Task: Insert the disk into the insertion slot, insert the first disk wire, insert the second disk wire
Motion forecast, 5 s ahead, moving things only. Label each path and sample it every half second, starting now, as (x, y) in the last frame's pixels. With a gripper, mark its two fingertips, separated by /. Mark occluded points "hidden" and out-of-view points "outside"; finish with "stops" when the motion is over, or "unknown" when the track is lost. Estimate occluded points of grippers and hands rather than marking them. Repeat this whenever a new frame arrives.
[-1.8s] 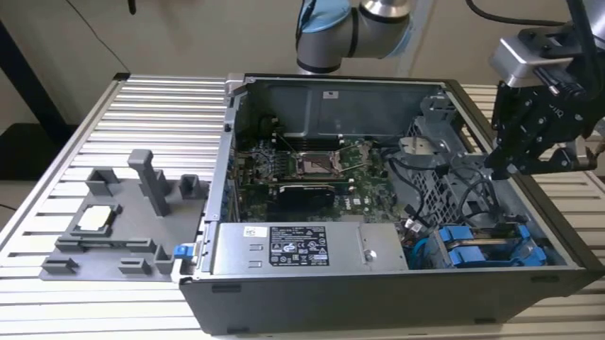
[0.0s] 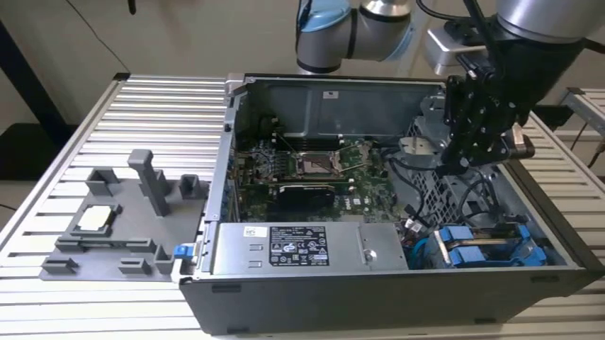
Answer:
gripper: (450, 160)/(457, 170) (445, 164)/(452, 173) (438, 161)/(444, 171) (437, 161)/(443, 170) (436, 163)/(443, 172) stops

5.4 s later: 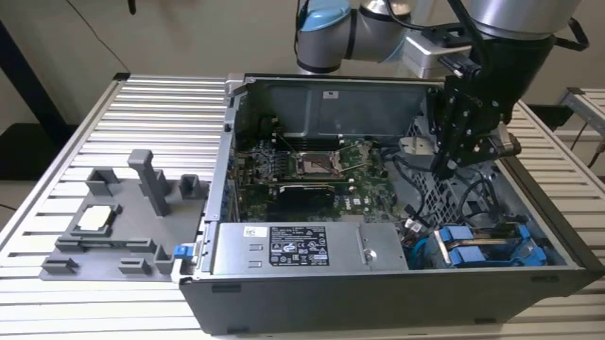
black disk cable: (411, 179) (417, 180) (424, 181) (430, 182) (435, 184) (439, 185) (444, 187) stops
gripper: (442, 171)/(445, 174) (448, 179)/(451, 183) (456, 187)/(459, 191) (464, 195)/(468, 199) (474, 203)/(478, 207) (485, 211)/(488, 215) (489, 212)/(493, 216) (487, 210)/(491, 214) (485, 208)/(489, 212) (484, 205)/(487, 210) (488, 209)/(491, 213)

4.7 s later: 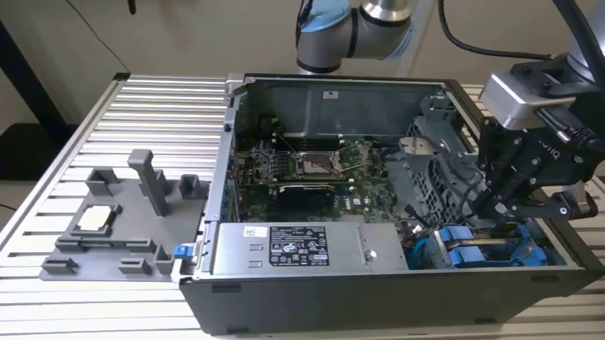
gripper: (485, 207)/(488, 212) (491, 210)/(494, 214) (496, 217)/(500, 222) (494, 217)/(498, 222) (492, 212)/(495, 217) (492, 213)/(494, 218) (490, 214)/(493, 219) (489, 216)/(491, 220) stops

